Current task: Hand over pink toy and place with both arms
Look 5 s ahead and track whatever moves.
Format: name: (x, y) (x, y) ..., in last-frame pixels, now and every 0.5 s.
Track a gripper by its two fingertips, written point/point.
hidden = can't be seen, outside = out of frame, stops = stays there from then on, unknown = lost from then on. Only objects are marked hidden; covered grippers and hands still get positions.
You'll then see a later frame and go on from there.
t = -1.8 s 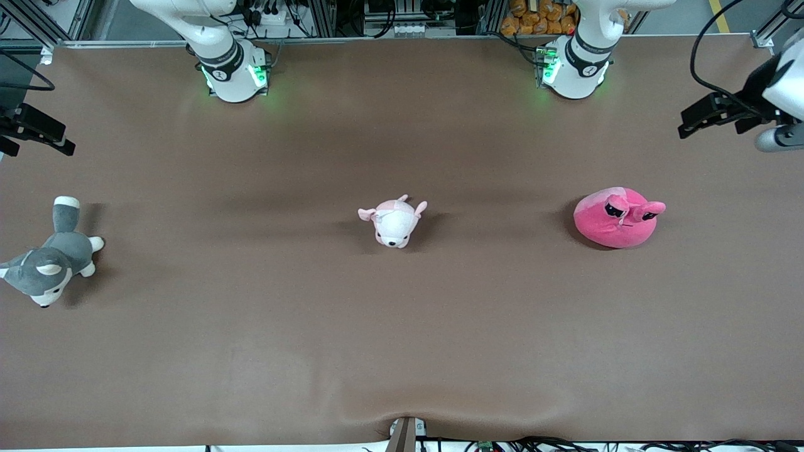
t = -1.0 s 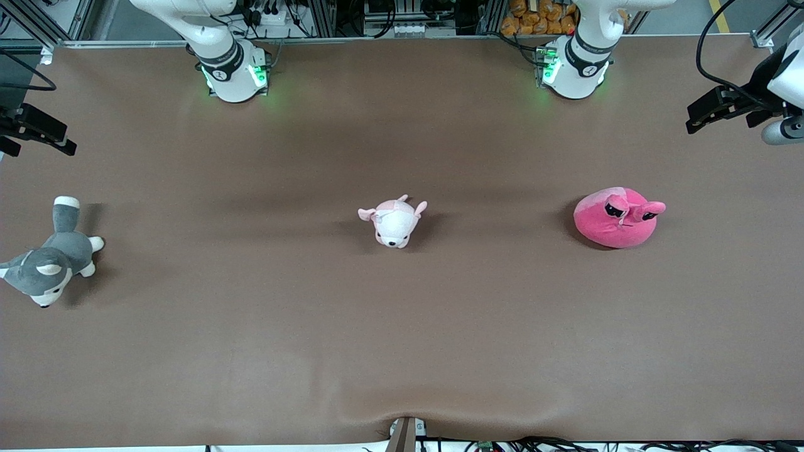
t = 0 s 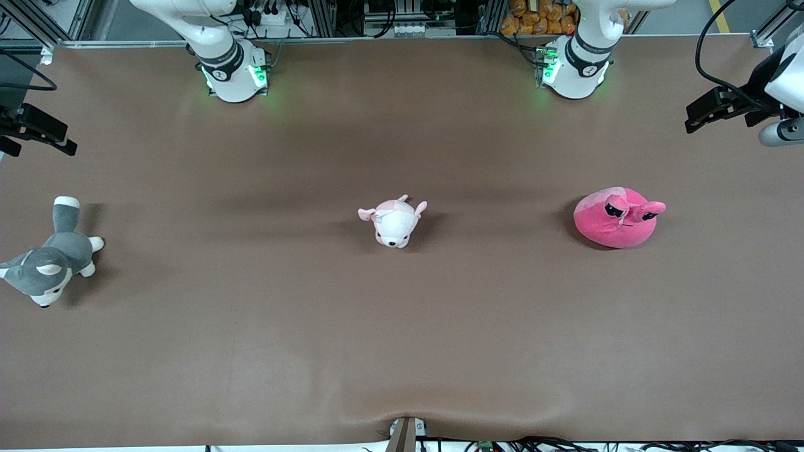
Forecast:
robot's left gripper: (691, 132)/(747, 124) (695, 132)/(751, 124) (691, 138)/(745, 128) (689, 141)/(743, 131) (690, 150)/(743, 139) (701, 154)/(753, 140) (719, 163)/(761, 136) (706, 184)/(733, 147) (705, 194)/(718, 154) (696, 208)/(706, 167) (702, 210)/(706, 167)

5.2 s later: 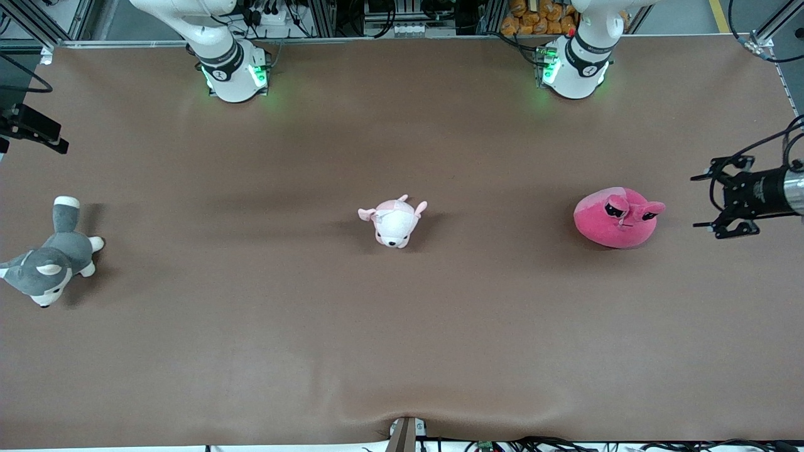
bright pink plush toy: (617, 217) (617, 217) (617, 217) (617, 217) (617, 217) (617, 217) (615, 218) (611, 222) (600, 230) (566, 227) (513, 206)
robot's left gripper: (696, 222)/(693, 180) (676, 225)/(673, 185) (668, 227)/(664, 189) (660, 227)/(656, 190) (656, 228)/(652, 191) (651, 222)/(648, 197) (648, 217)/(646, 205) (640, 216)/(639, 212) (644, 216)/(644, 211) (605, 210)/(604, 205) (542, 185)/(542, 180)
robot's right gripper: (9, 149)/(65, 149) (15, 153)/(70, 153) (15, 152)/(70, 152) (15, 152)/(70, 152) (15, 152)/(71, 152) (16, 152)/(71, 152) (18, 153)/(73, 152) (35, 158)/(89, 156) (82, 176)/(134, 169) (152, 191)/(195, 175) (269, 168)/(313, 131)

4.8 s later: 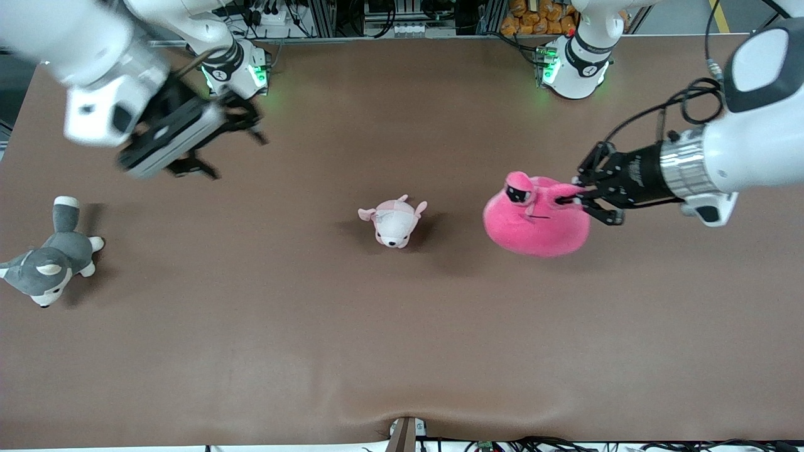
bright pink plush toy: (536, 217) (474, 186) (441, 180) (415, 178) (402, 192) (391, 198) (390, 196) (390, 197) (334, 216) (256, 242) (223, 243)
robot's left gripper: (564, 195)/(563, 189) (487, 162)/(486, 156) (428, 148)/(427, 143) (421, 151)/(420, 145) (404, 177)/(403, 172) (393, 174)/(391, 169) (393, 175)/(392, 170) (394, 176)/(392, 170) (422, 200)/(418, 165) (528, 213)/(548, 173) (593, 206)/(626, 173)
robot's right gripper: (218, 174)/(262, 142) (284, 191)/(323, 152) (316, 221)/(346, 180) (285, 215)/(299, 171) (311, 190)/(326, 142) (342, 190)/(358, 144) (353, 190)/(367, 152) (358, 181)/(361, 173) (315, 199)/(318, 192) (235, 226)/(237, 219) (193, 231)/(193, 225)

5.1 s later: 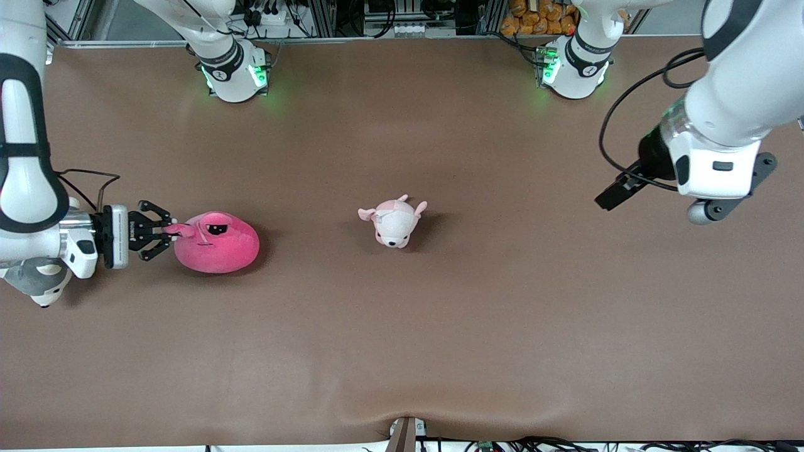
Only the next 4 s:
bright pink plush toy: (216, 242) (202, 241) (196, 247) stops
robot's left gripper: (604, 204)/(639, 172) (673, 168)/(723, 150) (682, 136)/(733, 122) (680, 132)/(732, 120) (683, 133)/(735, 123) (689, 136)/(742, 127) (695, 134)/(750, 126) stops
robot's right gripper: (187, 231)/(188, 225) (167, 236)/(167, 225) (136, 254)/(140, 218) (121, 245)/(137, 209) (105, 215)/(134, 186) (77, 193)/(117, 173) (67, 175)/(112, 173) (40, 164)/(87, 168) (32, 158)/(80, 163)

